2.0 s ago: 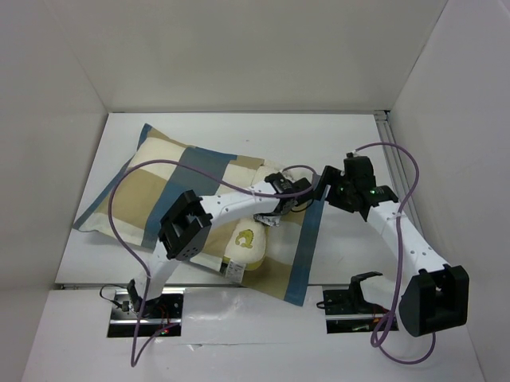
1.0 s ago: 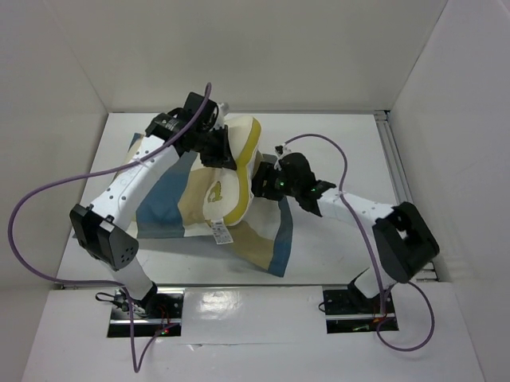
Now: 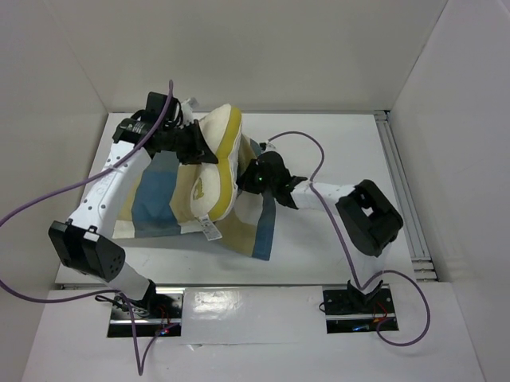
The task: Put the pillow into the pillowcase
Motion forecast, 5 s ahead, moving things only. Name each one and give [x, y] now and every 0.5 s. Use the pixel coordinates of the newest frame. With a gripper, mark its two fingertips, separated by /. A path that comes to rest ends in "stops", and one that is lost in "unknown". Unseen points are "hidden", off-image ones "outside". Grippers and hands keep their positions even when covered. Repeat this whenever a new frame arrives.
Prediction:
cream pillow with yellow band: [181, 173] [191, 183] [199, 185] [204, 186] [210, 187] [210, 188] [200, 186] [193, 185] [194, 185] [202, 186] [207, 187]
blue, tan and cream checked pillowcase: [198, 189] [205, 197] [212, 198] [218, 199] [222, 197] [221, 196] [207, 196] [205, 196] [207, 196] [214, 195] [217, 195]
robot's left gripper: [215, 161]/[215, 161] [212, 171]/[212, 171] [223, 176]/[223, 176] [231, 176]/[231, 176] [234, 177]/[234, 177] [247, 184]/[247, 184] [246, 187]/[246, 187] [241, 185]/[241, 185] [227, 193]/[227, 193] [235, 168]/[260, 170] [261, 168]/[285, 169]
robot's right gripper: [237, 183]/[237, 183] [260, 197]/[260, 197] [278, 197]/[278, 197] [289, 199]/[289, 199] [305, 195]/[305, 195] [293, 190]/[299, 192] [269, 198]/[277, 199] [264, 193]/[264, 193] [287, 191]/[287, 191] [289, 183]/[289, 183] [289, 183]/[289, 183]

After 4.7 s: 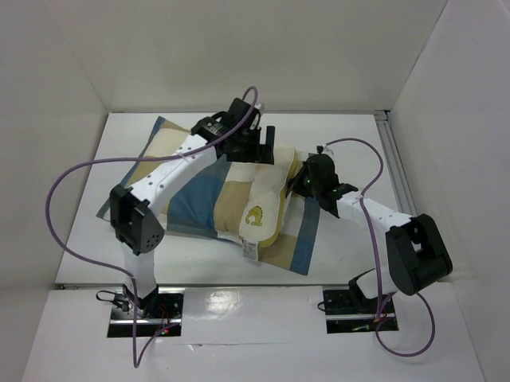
cream pillow with yellow band: [206, 187] [207, 188] [212, 195] [219, 206] [225, 217] [228, 224] [230, 228] [226, 232] [219, 236] stops
blue, tan and cream checked pillowcase: [217, 195] [218, 196] [222, 201] [226, 209] [231, 216] [232, 221] [233, 225] [230, 228] [226, 233] stops
robot's left gripper: [248, 161]/[273, 163] [272, 171]/[276, 172] [258, 192]/[258, 192] [263, 206]/[263, 206] [269, 207]/[269, 207] [270, 207]/[270, 207] [278, 202]/[278, 202] [267, 208]/[267, 208] [267, 212]/[267, 212] [268, 215]/[268, 215] [273, 211]/[273, 211]
robot's right gripper: [289, 183]/[289, 183] [289, 184]/[289, 184] [293, 184]/[293, 184] [294, 163]/[294, 163] [291, 154]/[291, 154] [282, 141]/[282, 141] [292, 150]/[292, 150] [283, 158]/[283, 158] [289, 165]/[289, 165] [288, 171]/[288, 171] [282, 185]/[282, 185]

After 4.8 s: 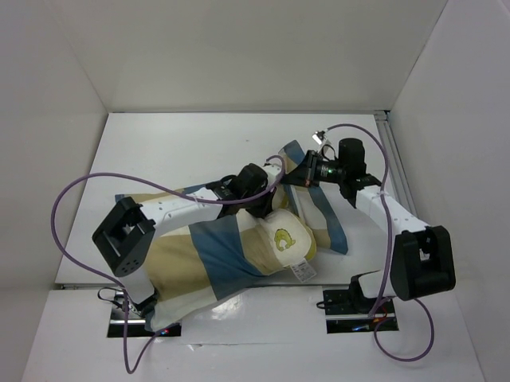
cream pillow with yellow band: [219, 239] [220, 239] [222, 240] [222, 239] [220, 207] [218, 202] [214, 197] [206, 191] [197, 185] stops
blue, tan and cream checked pillowcase: [227, 234] [228, 234] [228, 235] [228, 235] [231, 205] [229, 201] [225, 197] [218, 190] [211, 184] stops
robot's left gripper: [270, 213]/[270, 213] [271, 207]/[271, 207] [248, 214]/[265, 220] [230, 232]/[245, 234] [231, 184]/[246, 185] [245, 185]/[270, 193] [267, 223]/[291, 238] [266, 214]/[266, 214] [248, 191]/[248, 191] [247, 192]/[247, 192] [243, 185]/[243, 185]
robot's right gripper: [281, 179]/[281, 179] [272, 208]/[272, 208] [275, 208]/[275, 208] [276, 204]/[276, 204] [274, 185]/[274, 185] [297, 159]/[319, 167] [311, 205]/[332, 217] [307, 207]/[321, 215] [280, 187]/[294, 194] [266, 184]/[273, 186] [268, 184]/[268, 184]

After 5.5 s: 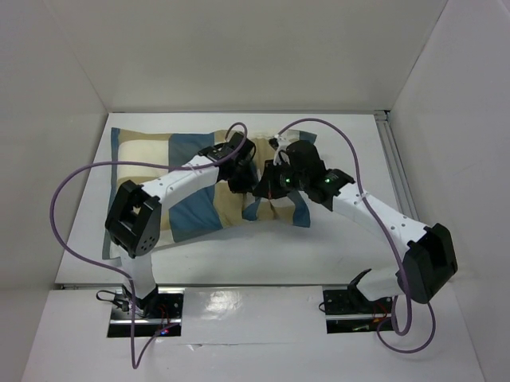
blue, tan and cream checked pillowcase: [205, 185] [209, 187] [214, 189] [213, 187] [215, 187] [217, 187] [220, 187] [229, 182] [257, 166] stops
robot's left gripper: [251, 191]/[251, 191] [240, 193]/[263, 191] [228, 202]/[243, 202] [244, 205]/[244, 205] [240, 187]/[240, 187] [238, 188]/[238, 188] [160, 209]/[181, 198] [186, 218]/[202, 212] [186, 188]/[210, 180] [151, 214]/[169, 195] [160, 204]/[166, 196]
robot's right gripper: [253, 193]/[253, 193] [261, 198]/[261, 198] [260, 199]/[260, 199] [258, 193]/[258, 193] [264, 186]/[279, 184] [255, 195]/[264, 193] [254, 184]/[254, 184] [267, 190]/[267, 190] [274, 168]/[296, 172] [288, 168]/[314, 175] [312, 188]/[335, 203]

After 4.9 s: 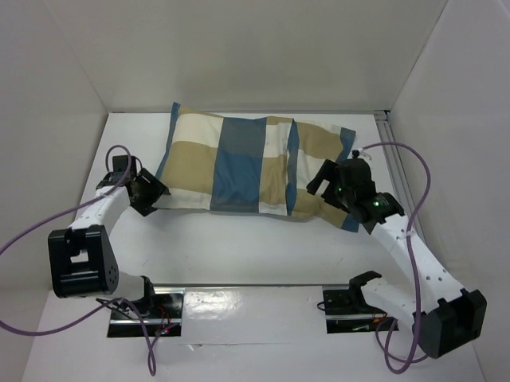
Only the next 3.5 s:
blue, tan and cream checked pillowcase: [257, 166] [250, 167] [239, 174] [237, 162] [238, 155] [245, 195] stops
robot's left gripper: [156, 208]/[168, 193] [148, 192]/[148, 192] [136, 198]/[136, 198] [142, 189]/[142, 189] [97, 131]/[97, 131] [119, 129]/[119, 129] [150, 136]/[171, 122] unknown
robot's right gripper: [309, 185]/[333, 198] [324, 209]/[339, 231] [327, 213]/[337, 235] [332, 201]/[332, 201] [378, 126]/[378, 126] [374, 127]/[377, 130] [347, 122]/[369, 138] unknown

